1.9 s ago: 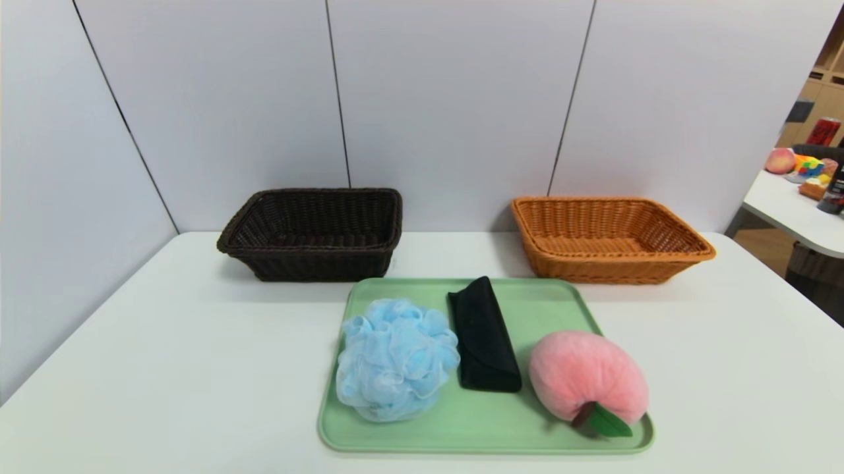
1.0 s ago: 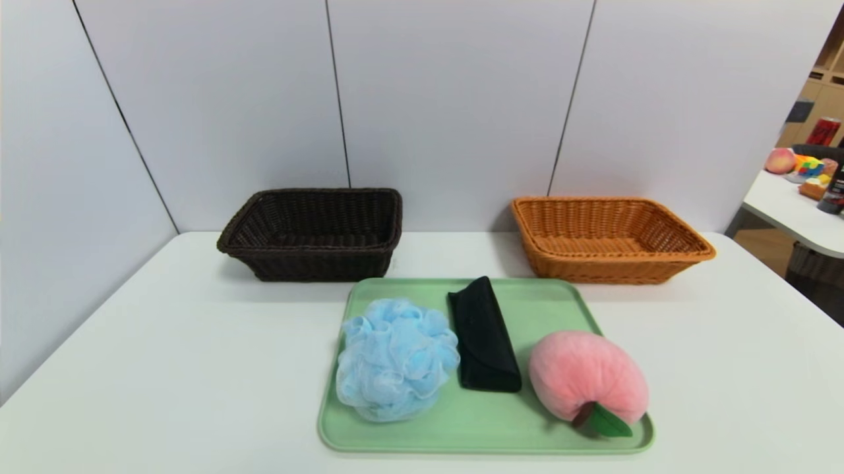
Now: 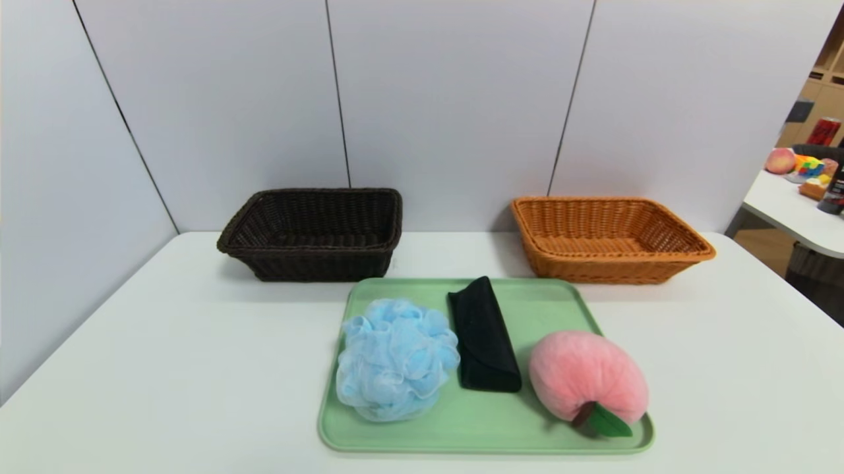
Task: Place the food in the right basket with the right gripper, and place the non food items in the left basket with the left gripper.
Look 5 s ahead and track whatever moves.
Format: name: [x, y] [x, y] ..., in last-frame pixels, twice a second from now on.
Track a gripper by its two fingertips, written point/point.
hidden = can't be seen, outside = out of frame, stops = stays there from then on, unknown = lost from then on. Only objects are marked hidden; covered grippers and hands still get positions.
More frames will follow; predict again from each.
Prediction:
robot's left gripper: outside outside/[40, 416] outside/[94, 329] [89, 285]/[166, 293] [154, 299]/[215, 308] [165, 303]/[225, 310] [165, 304]/[225, 312] [164, 312]/[224, 319] [161, 310]/[221, 318] [159, 317]/[220, 325] [159, 321]/[220, 330]
robot's right gripper: outside outside outside [793, 355]/outside [715, 356]/[763, 328] [629, 356]/[668, 322] [604, 368]/[642, 334] [601, 391]/[629, 339] [605, 392]/[623, 329] [600, 411]/[609, 343] [573, 405]/[584, 342]

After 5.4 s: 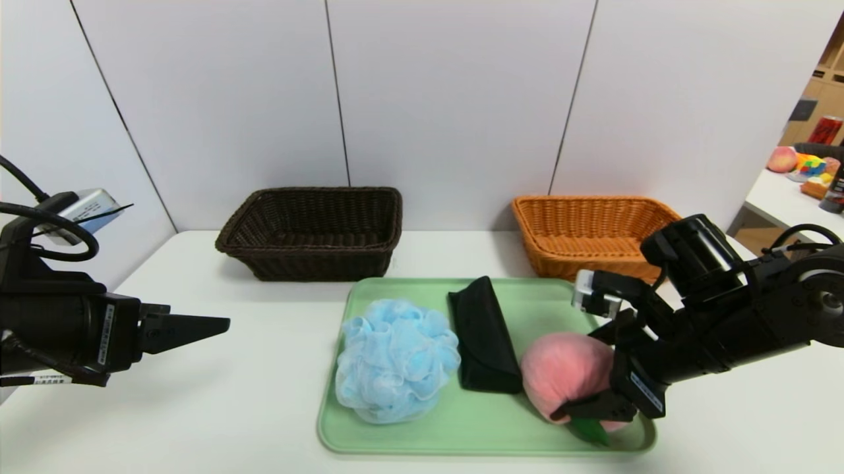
pink plush peach: [579, 382] [581, 379] [585, 355] [593, 306] [605, 266] [617, 226] [620, 208] [613, 222] stops
robot's right gripper: [573, 412]/[583, 351] [576, 391]/[581, 362] [575, 380]/[580, 354] [583, 293]/[595, 277] [618, 212]/[635, 203] [617, 194]/[637, 188] [608, 213]/[629, 209] [601, 227]/[620, 223] [599, 226]/[619, 222] [591, 225]/[627, 218] [591, 220]/[632, 211]

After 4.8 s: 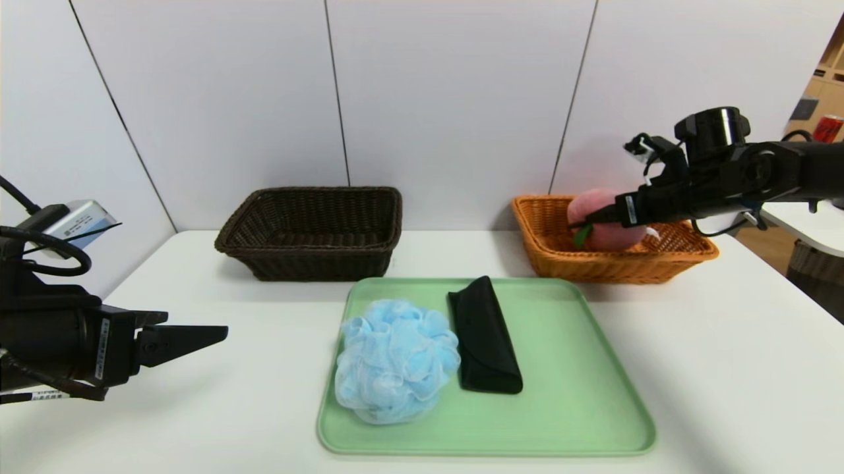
robot's left gripper: [158, 328]/[218, 337] [158, 328]/[218, 337] [157, 326]/[218, 336] [159, 317]/[220, 327] [172, 307]/[228, 320] [198, 306]/[250, 323] [263, 292]/[311, 317] [341, 298]/[388, 337] [377, 336]/[417, 394] [387, 333]/[421, 396] [398, 332]/[429, 395]
robot's right gripper: [591, 221]/[630, 213] [594, 216]/[638, 208] [608, 201]/[654, 194] [641, 215]/[691, 208] [684, 277]/[731, 263] [721, 393]/[754, 346] [722, 414]/[754, 359] [720, 415]/[753, 363] [723, 417]/[755, 365] stops

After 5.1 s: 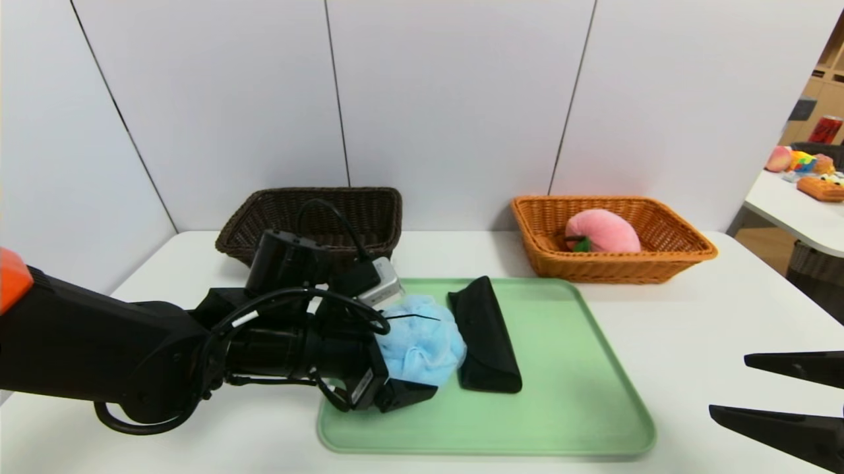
light blue bath pouf: [409, 350] [416, 352] [415, 339] [407, 305] [364, 213] [331, 176] [318, 185] [317, 200] [318, 200] [319, 221] [312, 222]
robot's left gripper: [401, 332]/[432, 394] [408, 341]/[430, 383] [414, 343]/[424, 362] [396, 304]/[405, 317] [352, 215]/[361, 222] [318, 176]/[326, 180] [308, 188]/[315, 191] [308, 202]/[315, 204] [309, 201]/[317, 204] [300, 193]/[326, 202] [290, 175]/[325, 187]

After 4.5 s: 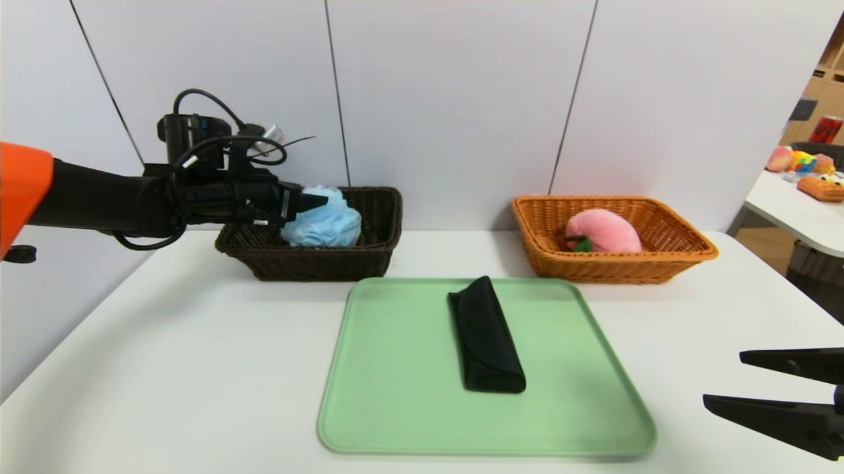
robot's left gripper: [299, 192]/[326, 201] [289, 173]/[324, 185] [304, 174]/[344, 180] [357, 217]/[400, 229] [401, 260]/[460, 283] [426, 291]/[491, 319] [436, 295]/[503, 318] [444, 311]/[513, 326] [442, 315]/[510, 327] [446, 322]/[512, 333] [445, 326]/[509, 337]
robot's right gripper: [718, 408]/[754, 364] [718, 409]/[753, 365] [717, 409]/[752, 365] [716, 406]/[752, 364] [712, 399]/[749, 358] [711, 401]/[749, 361] [709, 408]/[747, 368] [709, 415]/[747, 375] stops

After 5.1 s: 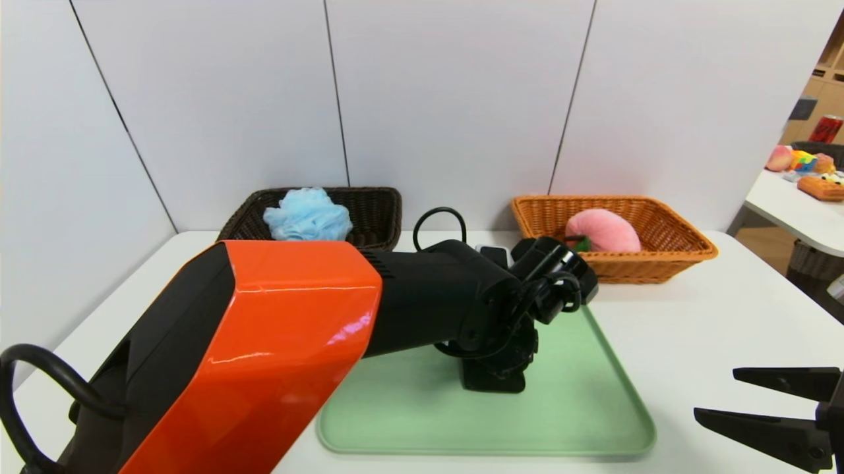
black glasses case: [487, 336] [487, 337] [489, 335] [472, 305] [435, 257] [383, 210] [338, 184] [318, 184] [317, 199] [316, 214] [318, 228]
robot's left gripper: [445, 327]/[509, 338] [457, 330]/[496, 337] [464, 331]/[490, 335] [450, 303]/[468, 304] [415, 260]/[432, 259] [361, 212]/[379, 210] [311, 185]/[326, 186] [302, 180]/[313, 185] [305, 186]/[312, 195] [309, 203]/[313, 213] [313, 223]/[316, 232]

